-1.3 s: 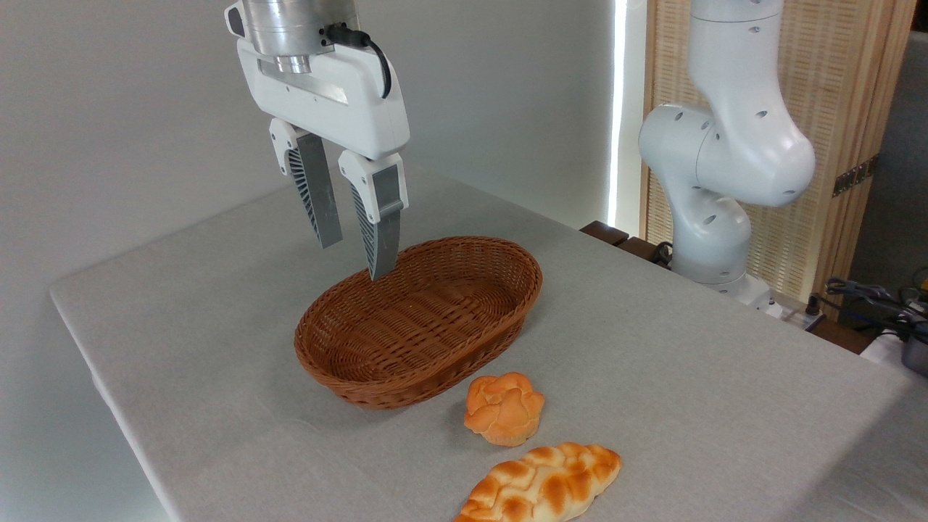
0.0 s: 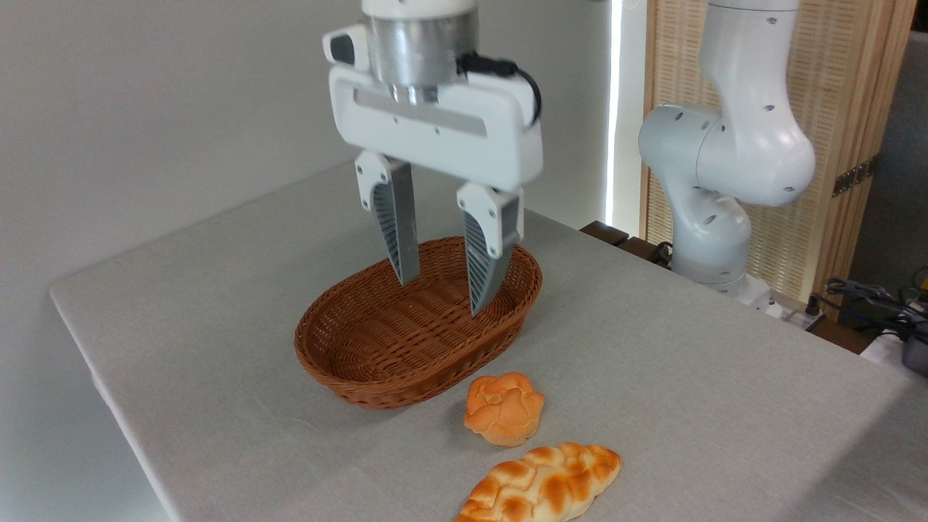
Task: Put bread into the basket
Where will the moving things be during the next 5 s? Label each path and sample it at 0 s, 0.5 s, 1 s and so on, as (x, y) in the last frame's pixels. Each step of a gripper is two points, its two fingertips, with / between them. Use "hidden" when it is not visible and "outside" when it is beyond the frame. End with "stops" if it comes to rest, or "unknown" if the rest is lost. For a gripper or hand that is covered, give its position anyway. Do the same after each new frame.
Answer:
long braided bread loaf: (535, 490) (535, 490) (535, 490) (535, 490) (535, 490) (526, 489) (416, 316) (402, 309) (392, 309) (402, 334) (402, 334)
robot gripper: (407, 283)/(477, 315) (503, 393)/(578, 443) (496, 451)/(563, 508) (496, 470)/(560, 521) (503, 476)/(566, 521) (516, 473)/(551, 502) (400, 299)/(436, 325) (387, 295)/(417, 318) (373, 292)/(402, 313) (361, 279)/(402, 309) (353, 246)/(403, 282)

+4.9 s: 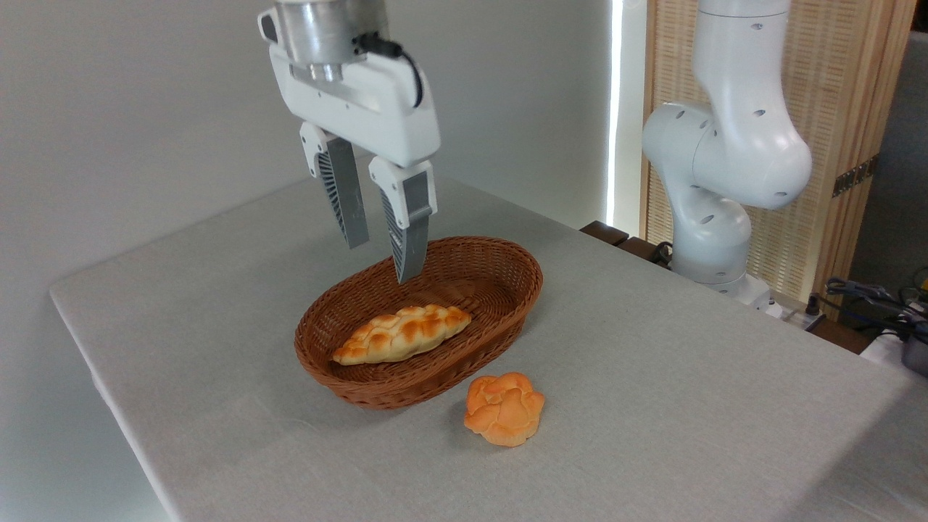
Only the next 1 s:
robot gripper: (355, 246)/(405, 283) (345, 246)/(396, 281) (336, 245)/(389, 280)

